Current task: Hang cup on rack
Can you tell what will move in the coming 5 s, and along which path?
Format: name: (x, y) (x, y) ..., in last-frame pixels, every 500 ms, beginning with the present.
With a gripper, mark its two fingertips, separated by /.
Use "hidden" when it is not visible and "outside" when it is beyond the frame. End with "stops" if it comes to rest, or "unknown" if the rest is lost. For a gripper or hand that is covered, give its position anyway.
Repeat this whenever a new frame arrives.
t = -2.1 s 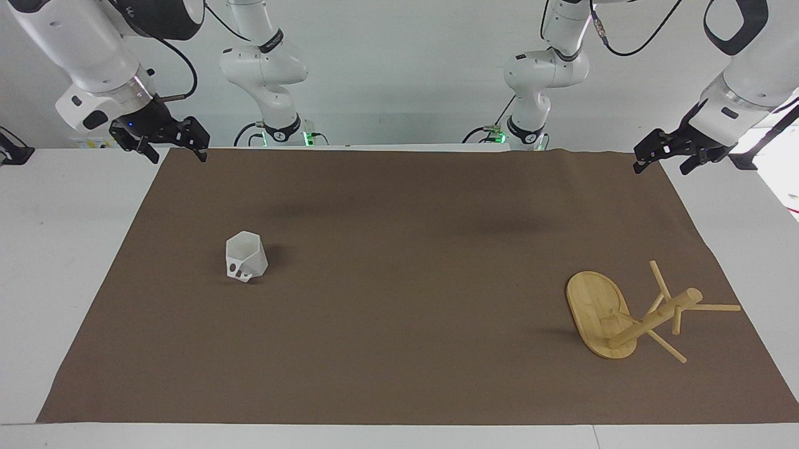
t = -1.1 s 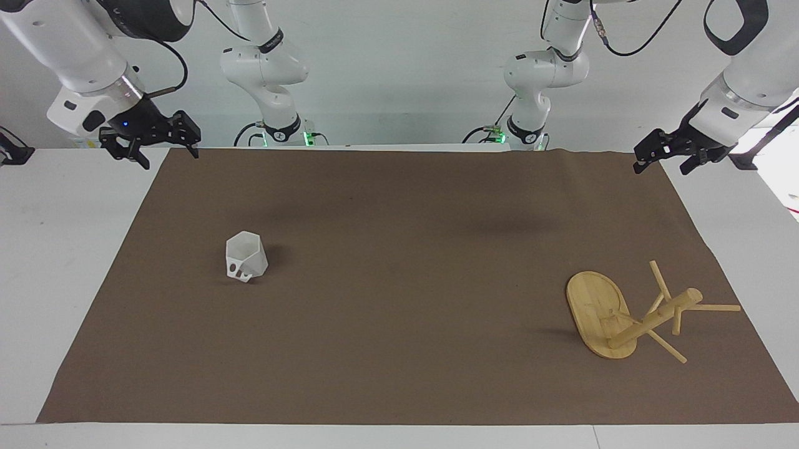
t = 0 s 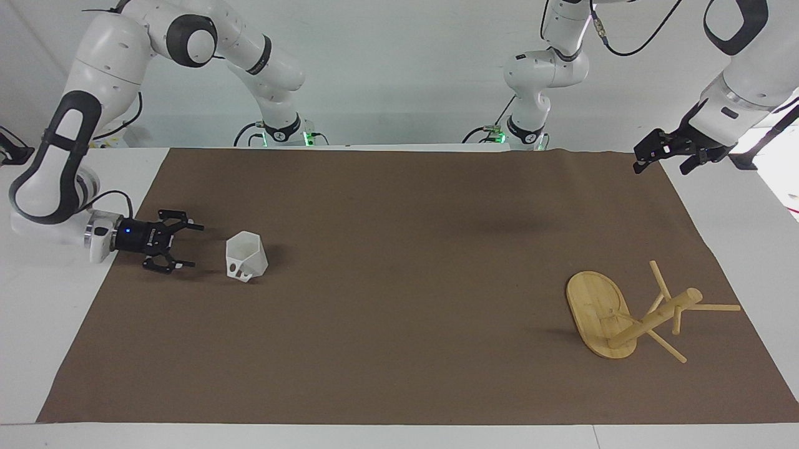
white faceted cup: (246, 256) (246, 256) (247, 256) (248, 256) (252, 254) (259, 254) (316, 252) (396, 245) (438, 239) stops
robot's left gripper: (640, 168)/(684, 168) (640, 168)/(684, 168) (640, 168)/(684, 168) (640, 168)/(684, 168) (640, 168)/(684, 168) (640, 168)/(684, 168) (639, 168)/(683, 168) (572, 197)/(614, 192) (475, 205)/(510, 195) (455, 225)/(488, 213) (451, 230)/(460, 227)
robot's right gripper: (196, 264)/(204, 230) (222, 263)/(229, 233) (239, 268)/(246, 237) (243, 269)/(250, 238) (256, 270)/(262, 240) (267, 268)/(272, 244) (330, 269)/(331, 242) (422, 259)/(422, 231) (451, 255)/(452, 228) stops

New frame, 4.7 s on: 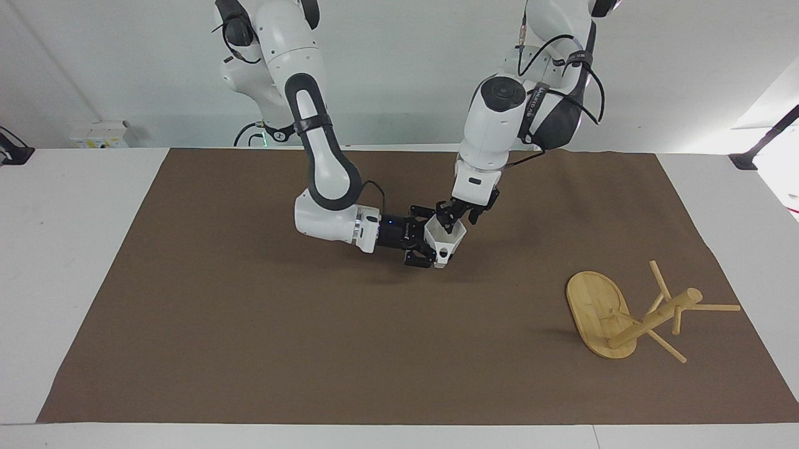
white faceted cup: (444, 239) (444, 241) (443, 243) (445, 244) (487, 265) (532, 285) (551, 293) (575, 297) (592, 302) (602, 307) (611, 320)
robot's left gripper: (450, 230)/(475, 220) (455, 230)/(458, 229) (454, 233)/(456, 232) (457, 234)/(459, 233) (488, 251)/(490, 250) (546, 274)/(547, 273) (554, 280)/(555, 279) (579, 283)/(580, 282) (591, 289)/(591, 288) (601, 291)/(602, 290) (606, 296)/(607, 293)
robot's right gripper: (453, 255)/(454, 229) (453, 256)/(454, 229) (444, 263)/(446, 229) (387, 275)/(390, 240) (290, 269)/(294, 232) (229, 224)/(250, 186) (170, 181)/(212, 160) (153, 150)/(199, 144) (145, 147)/(189, 146) (139, 145)/(182, 148) (141, 146)/(183, 149)

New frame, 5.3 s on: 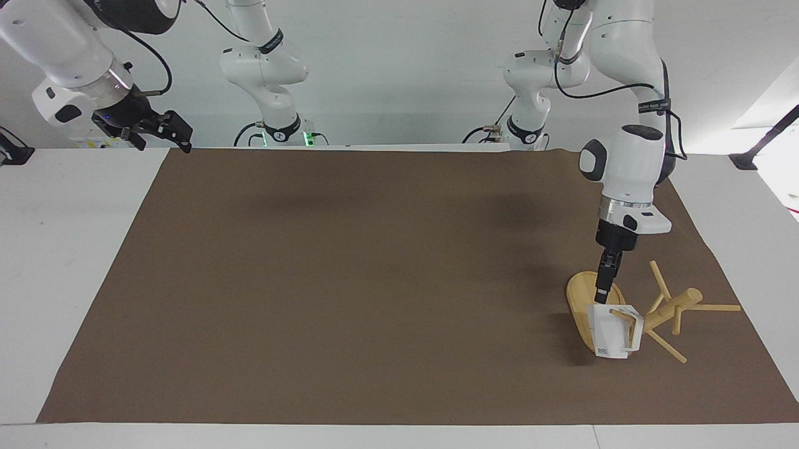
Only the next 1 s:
robot's left gripper: (602, 299)/(606, 288) (619, 270)/(633, 249) (647, 200)/(680, 188)

